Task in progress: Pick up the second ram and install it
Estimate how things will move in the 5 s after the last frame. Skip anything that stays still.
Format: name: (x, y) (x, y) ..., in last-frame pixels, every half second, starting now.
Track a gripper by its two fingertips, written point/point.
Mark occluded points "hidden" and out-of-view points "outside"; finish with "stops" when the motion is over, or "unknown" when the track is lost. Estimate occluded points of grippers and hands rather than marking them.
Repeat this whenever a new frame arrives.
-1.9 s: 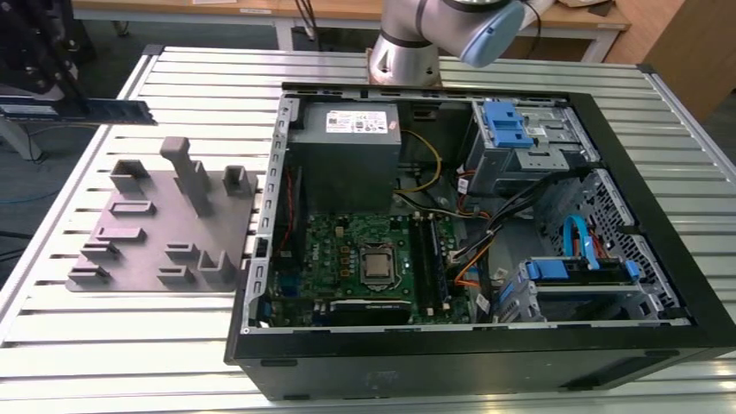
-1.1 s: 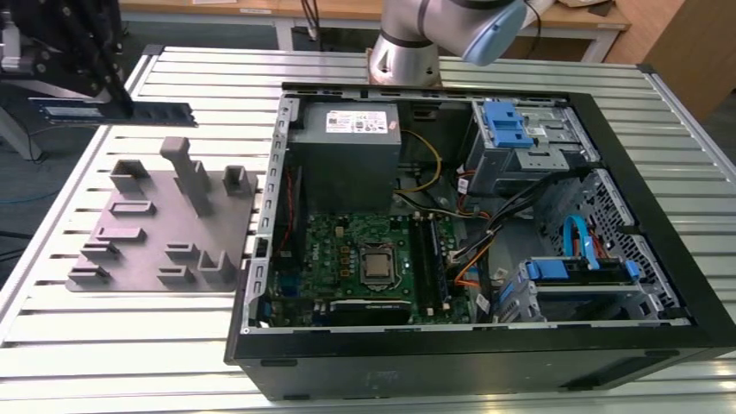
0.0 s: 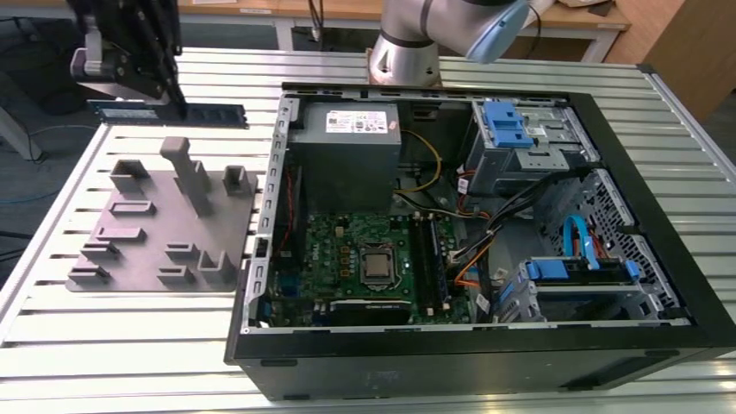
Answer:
blue RAM stick: (169, 114) (183, 114) (194, 114) (203, 115) (208, 116) (212, 117) (216, 118) (226, 120) (243, 122) (264, 124) (289, 126)
gripper: (181, 118)/(180, 121) (195, 118)/(194, 121) (205, 118)/(204, 121) (212, 119)/(211, 122) (216, 120)/(215, 123) (219, 120)/(218, 123) (224, 122)/(223, 125) (236, 124)/(235, 126) (252, 125)/(251, 128) (275, 127)/(274, 129) (298, 130)/(298, 133)

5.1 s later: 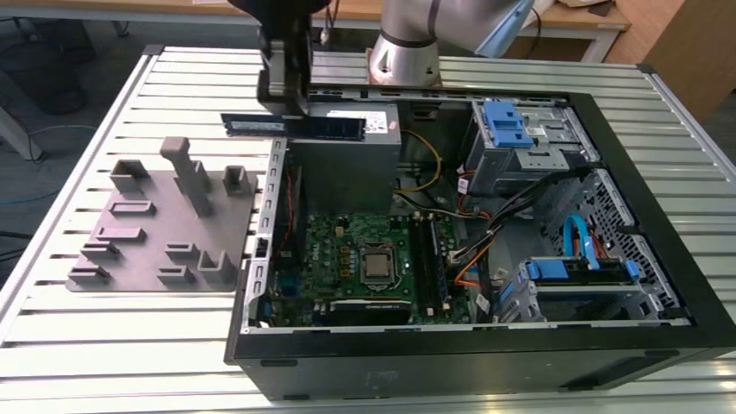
blue RAM stick: (294, 127) (319, 130) (335, 134) (355, 140) (373, 147) (379, 154) (381, 164) (382, 172) (383, 178) (383, 183) (384, 189)
gripper: (303, 131)/(303, 133) (326, 133)/(326, 135) (343, 138)/(343, 141) (362, 145)/(362, 147) (376, 151)/(376, 154) (383, 158)/(383, 161) (385, 169)/(385, 172) (385, 176)/(385, 178) (386, 181)/(386, 184) (387, 187)/(387, 189) (388, 192)/(388, 194)

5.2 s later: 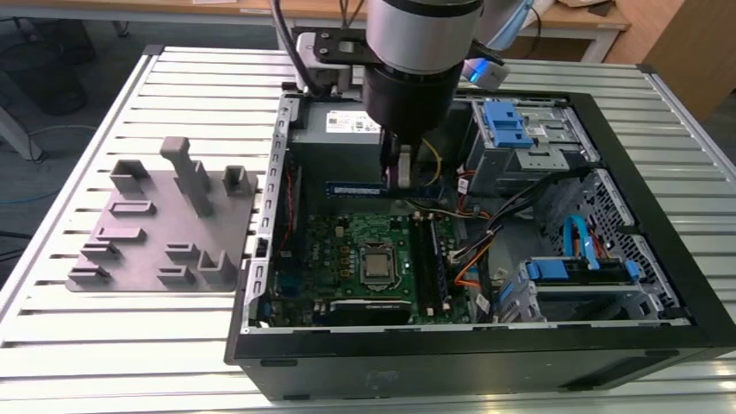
blue RAM stick: (384, 191) (388, 196) (391, 200) (396, 212) (401, 225) (406, 234) stops
gripper: (388, 194)/(388, 196) (391, 199)/(391, 201) (396, 203)/(396, 206) (398, 216)/(398, 218) (400, 231)/(400, 234) (406, 236)/(406, 239) stops

